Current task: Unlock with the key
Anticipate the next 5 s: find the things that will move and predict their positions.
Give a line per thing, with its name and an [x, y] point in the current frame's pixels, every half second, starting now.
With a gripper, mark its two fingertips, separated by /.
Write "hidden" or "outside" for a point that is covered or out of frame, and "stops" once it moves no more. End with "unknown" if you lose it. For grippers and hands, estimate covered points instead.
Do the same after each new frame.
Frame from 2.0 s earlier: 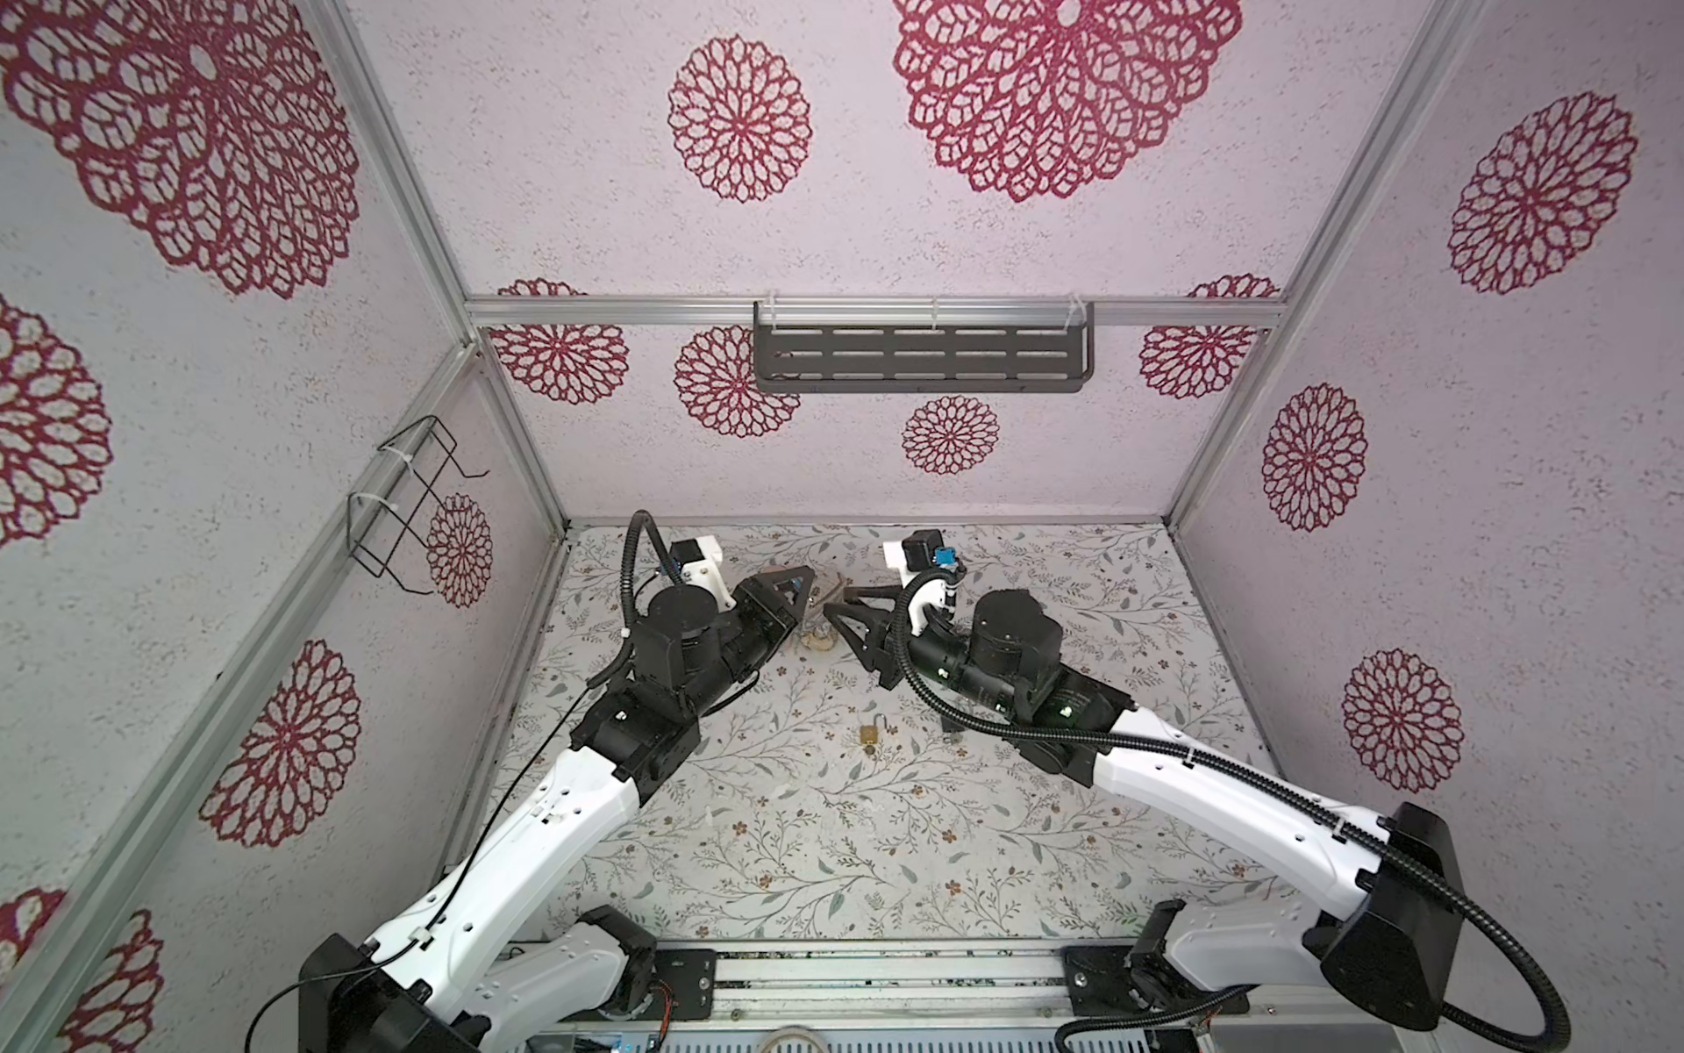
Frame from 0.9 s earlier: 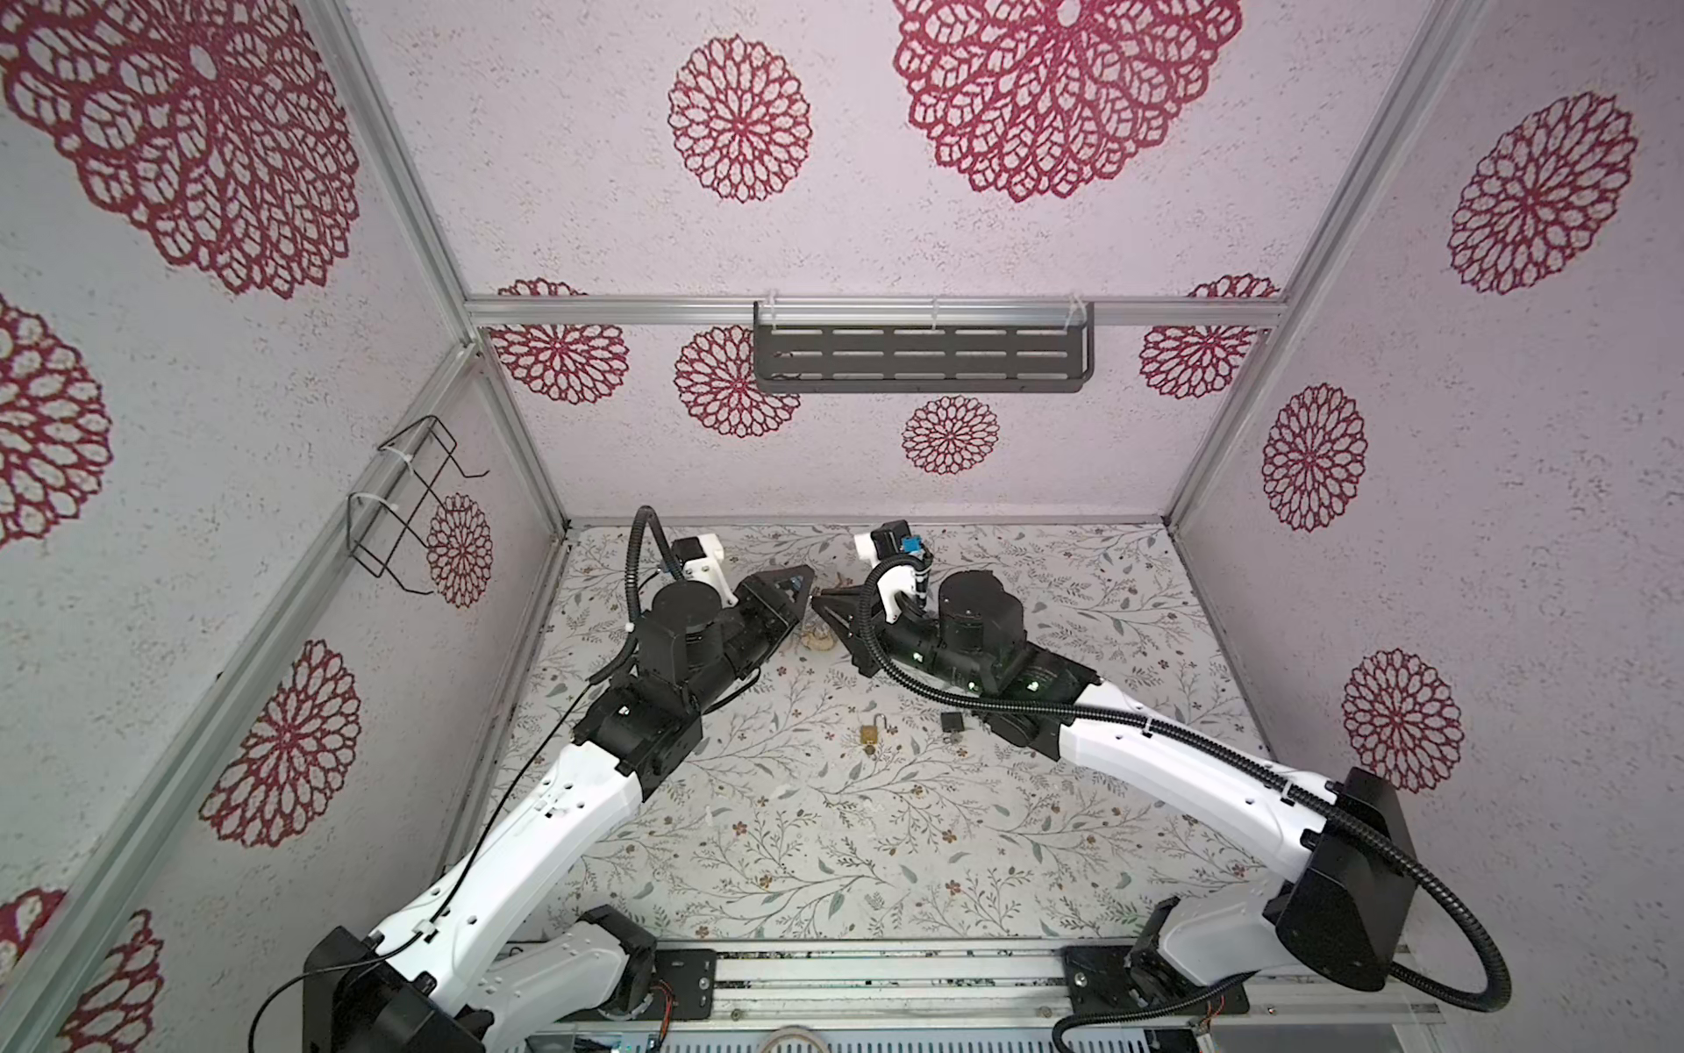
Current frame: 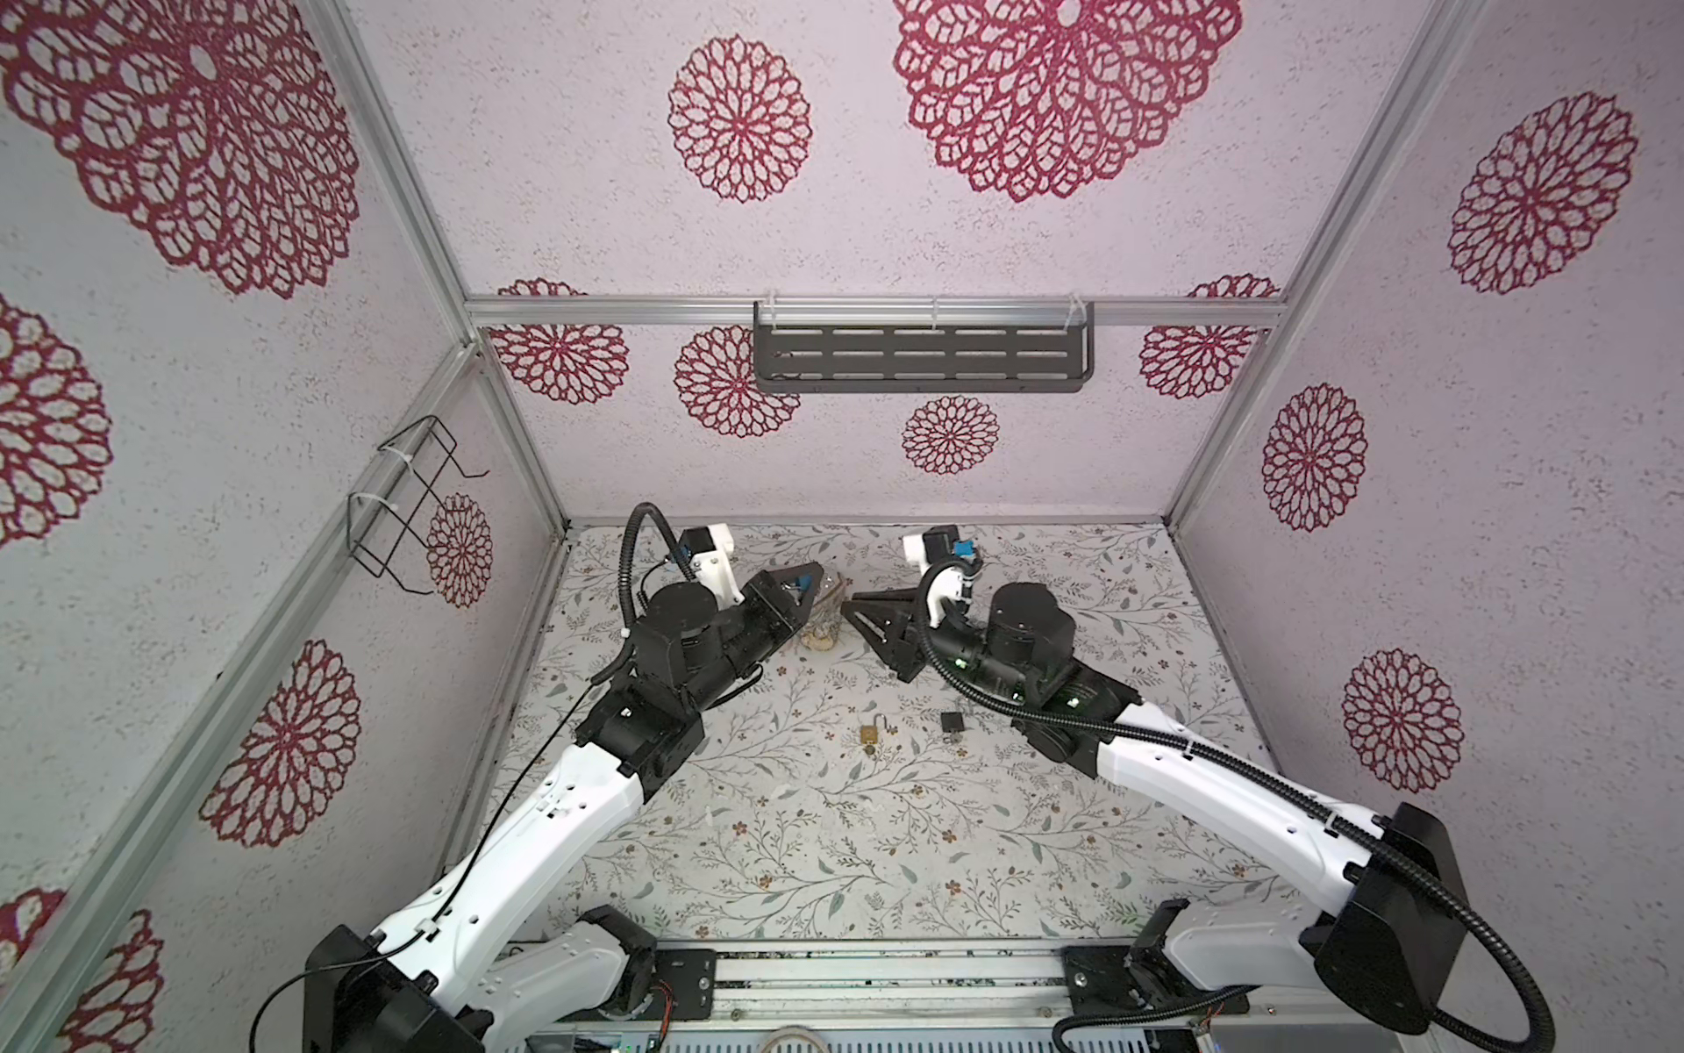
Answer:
blue padlock: [805, 582] [831, 584] [839, 582] [836, 570] [838, 564] [847, 574] [847, 576] [847, 577] [847, 577] [846, 569] [845, 561]
robot's left gripper: [814, 573]/[818, 569] [855, 573]/[858, 571] [857, 573]/[860, 571] [859, 570]/[862, 568] [856, 547]/[859, 545] [867, 566]/[870, 564] stops
robot's right gripper: [843, 606]/[853, 600] [882, 563]/[884, 563] [872, 574]/[873, 574] [868, 573]/[868, 574] [861, 551]/[861, 551] [880, 573]/[881, 575] [883, 586]/[885, 589] [878, 584]/[880, 586] [881, 585]/[883, 586] [877, 583]/[877, 584] [868, 572]/[868, 572]

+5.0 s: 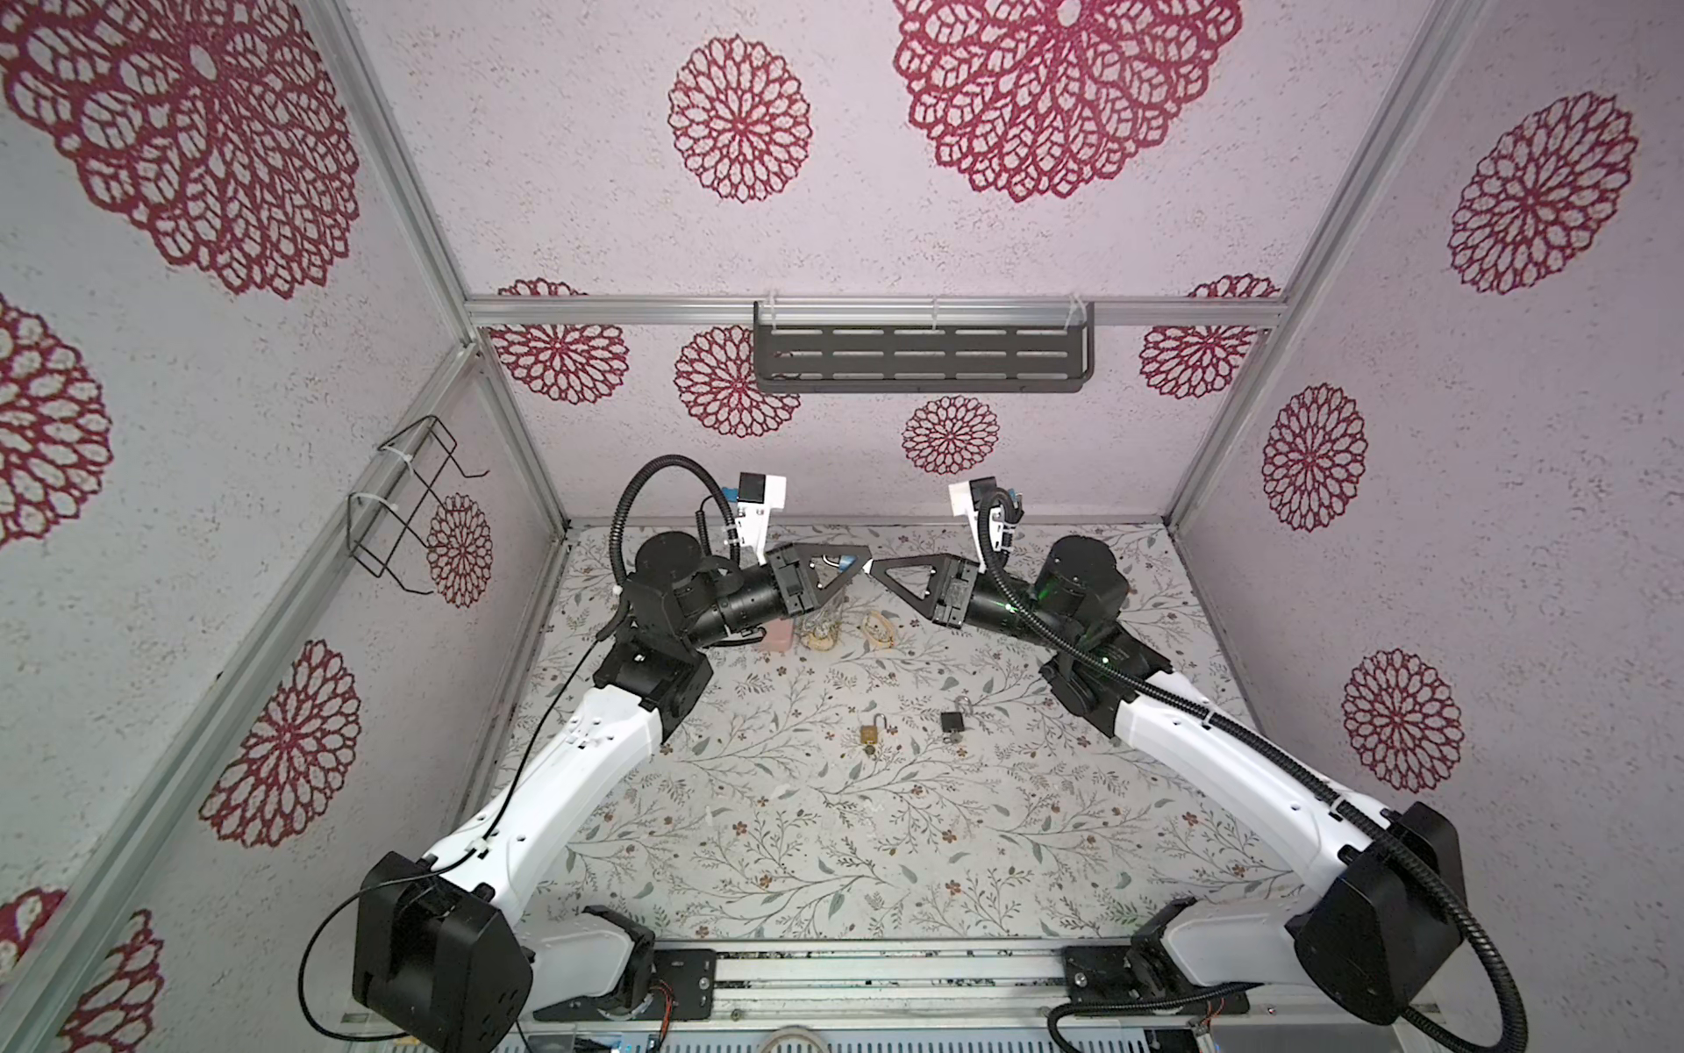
blue padlock: [845, 561] [847, 546] [849, 561] [851, 577] [852, 582] [860, 580] [855, 587] [852, 595] [855, 587] stops
robot's left gripper: [869, 560]/[872, 558] [875, 534]/[878, 533] [873, 563]/[875, 562] [877, 580]/[880, 579] [878, 582]/[880, 581] [877, 589]/[886, 585] [827, 575]/[851, 549] [830, 580]/[856, 551] [851, 575]/[866, 551] stops
robot's right gripper: [868, 572]/[868, 572] [866, 548]/[866, 548] [869, 576]/[869, 576] [869, 594]/[872, 594] [873, 594]/[874, 594] [877, 595]/[877, 595] [859, 601]/[861, 600] [862, 608]/[864, 606] [863, 600]/[865, 598] stops

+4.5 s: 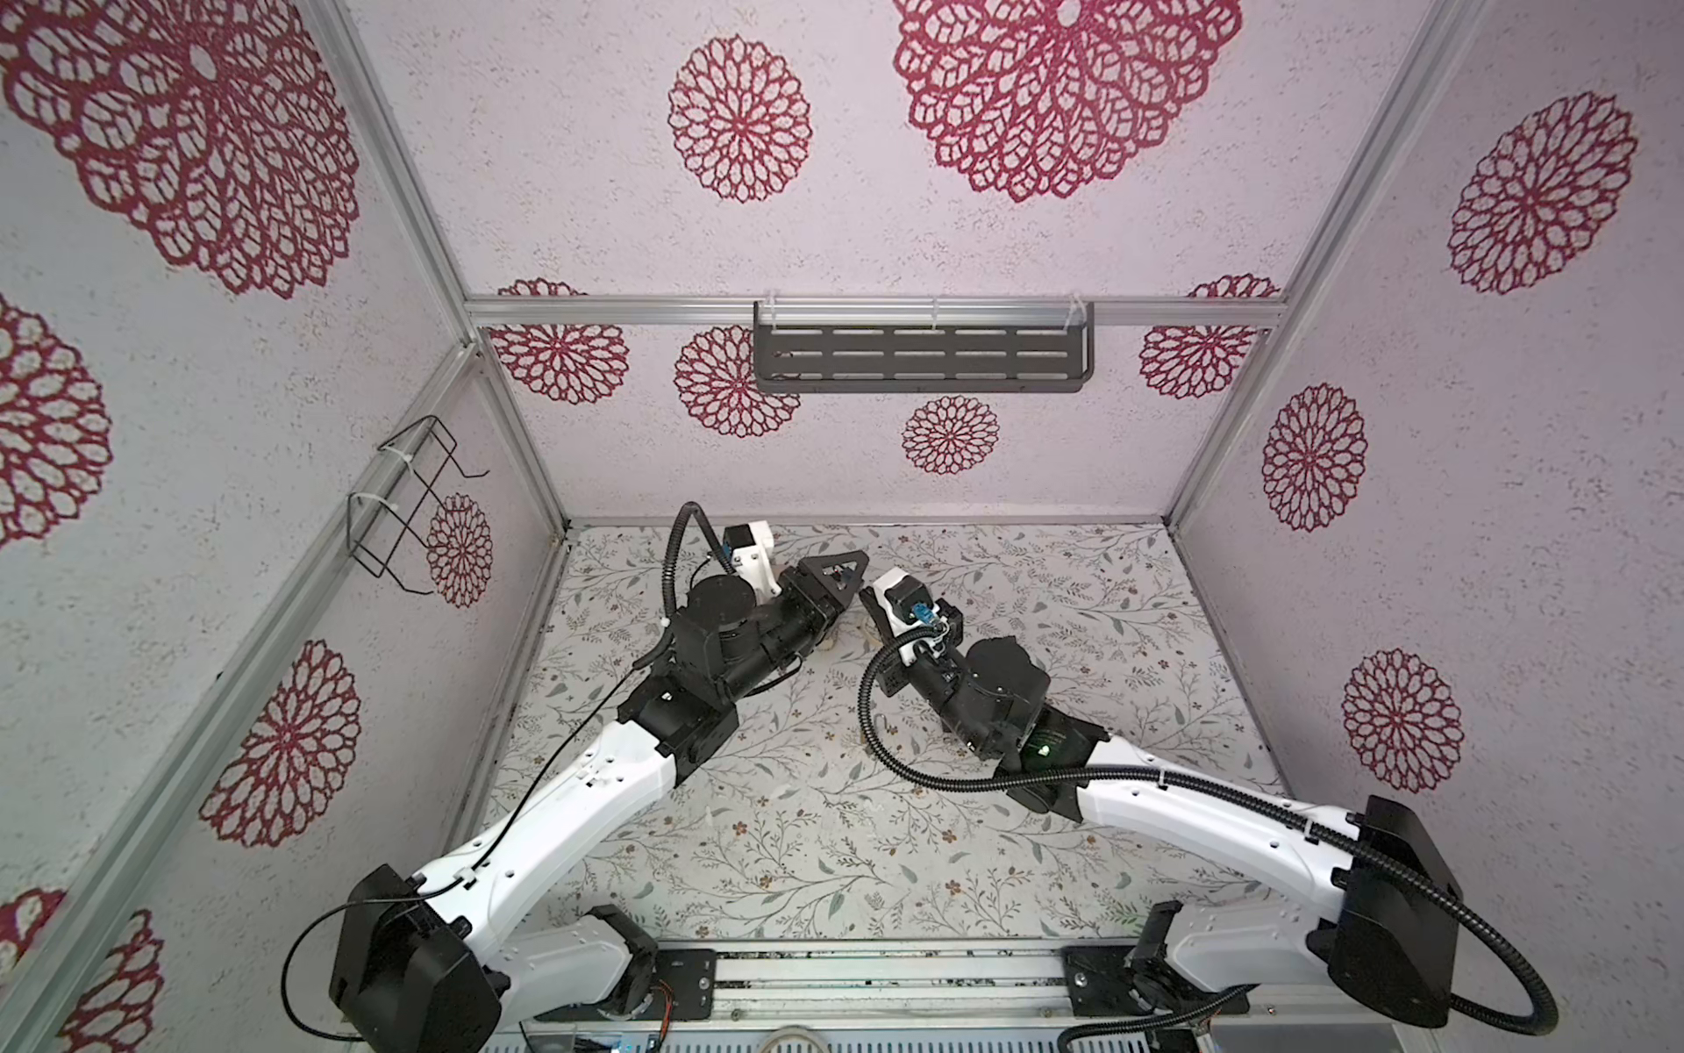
blue padlock: [850, 579] [846, 579] [840, 581] [823, 582] hidden hidden [847, 632] stops
robot's left gripper: [857, 576]/[867, 558] [857, 575]/[865, 564] [847, 573]/[855, 563] [841, 573]/[852, 565] [817, 622]/[834, 631] [843, 629]/[858, 643] stops
robot's right gripper: [861, 596]/[863, 594] [855, 596]/[858, 594] [847, 594]/[849, 593] [846, 598]/[851, 596] [882, 574]/[920, 562] [848, 604]/[891, 593] [837, 605]/[881, 595] [850, 609]/[894, 597] [843, 616]/[887, 602] [845, 624]/[889, 607] [847, 629]/[865, 621]

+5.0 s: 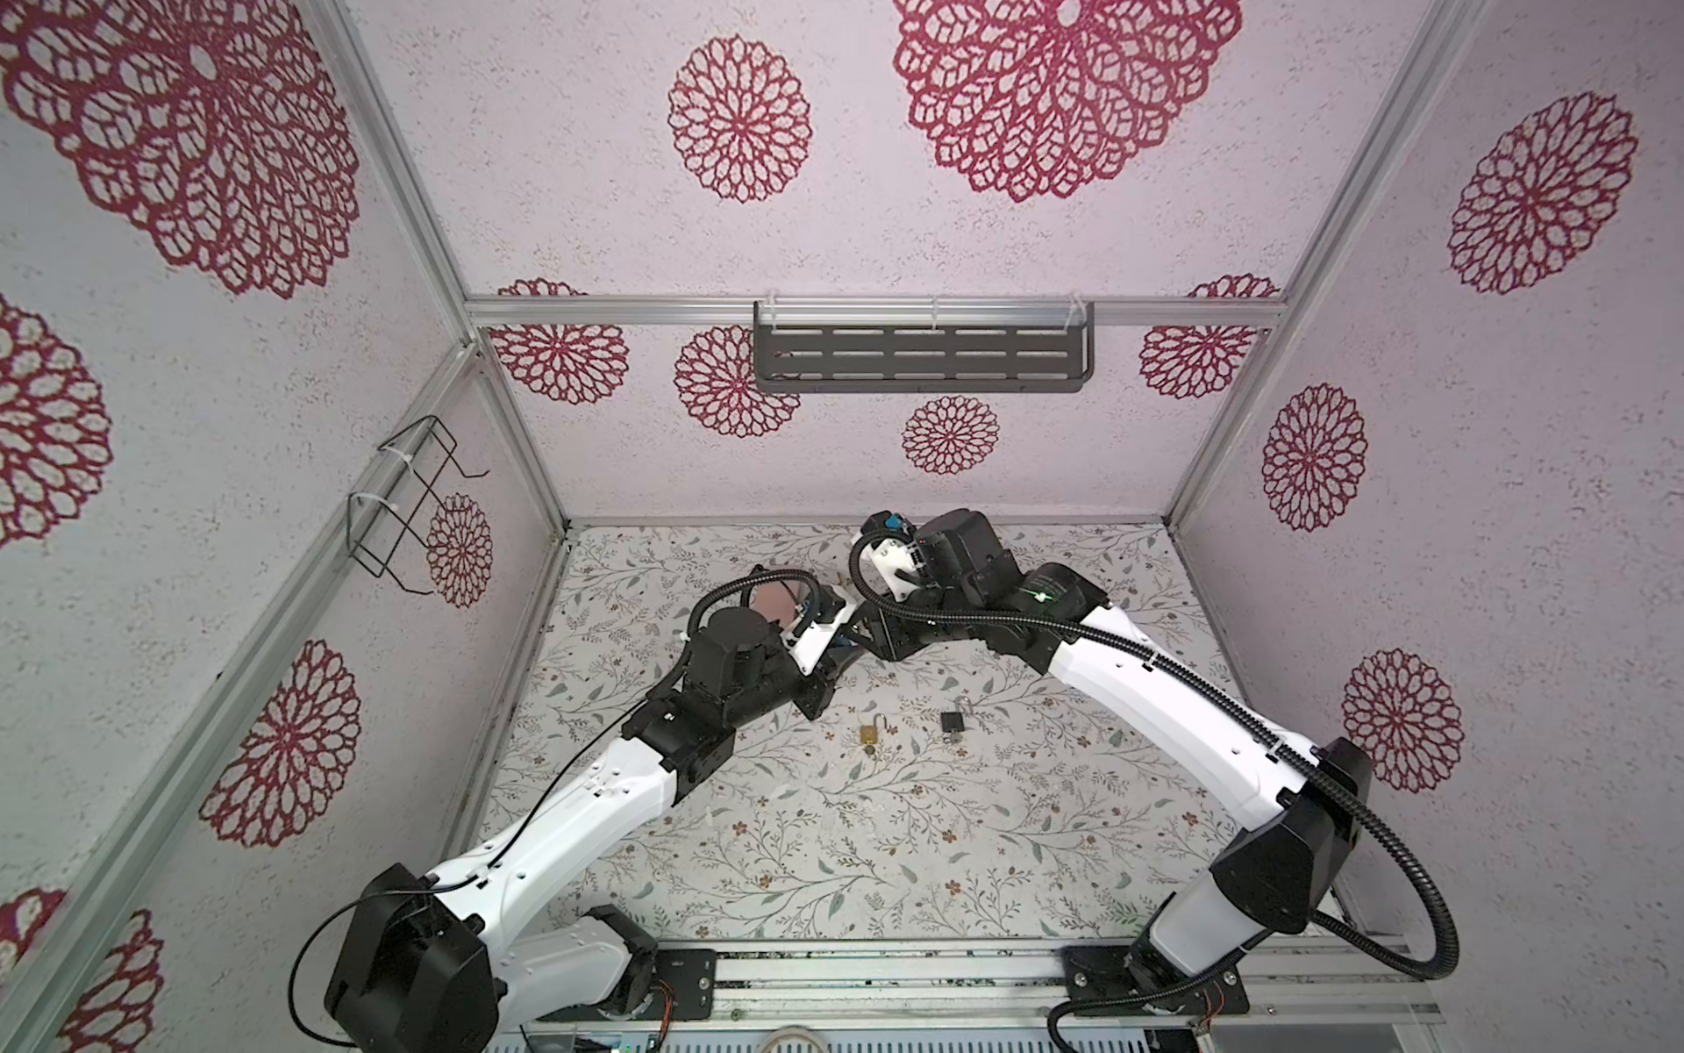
blue padlock: [852, 637] [852, 633] [858, 624] [857, 623] [855, 624] [855, 624] [855, 627] [849, 640] [816, 684] [784, 727] [788, 741]
robot's left gripper: [847, 634]/[861, 649] [845, 628]/[859, 643] [839, 619]/[864, 643] [831, 609]/[868, 641] [838, 617]/[863, 639] [846, 620]/[864, 637] [849, 629]/[852, 632] [840, 638]/[849, 647] [745, 663]/[762, 665] [721, 696]/[740, 691] [705, 692]/[736, 682]
robot's right gripper: [847, 629]/[865, 621] [846, 625]/[848, 624] [862, 610]/[864, 609] [863, 607]/[866, 606] [863, 608]/[865, 608] [864, 610]/[866, 610] [870, 609]/[872, 608] [867, 630]/[869, 629] [816, 684]/[817, 684] [793, 722]/[795, 722] [800, 734]/[829, 727]

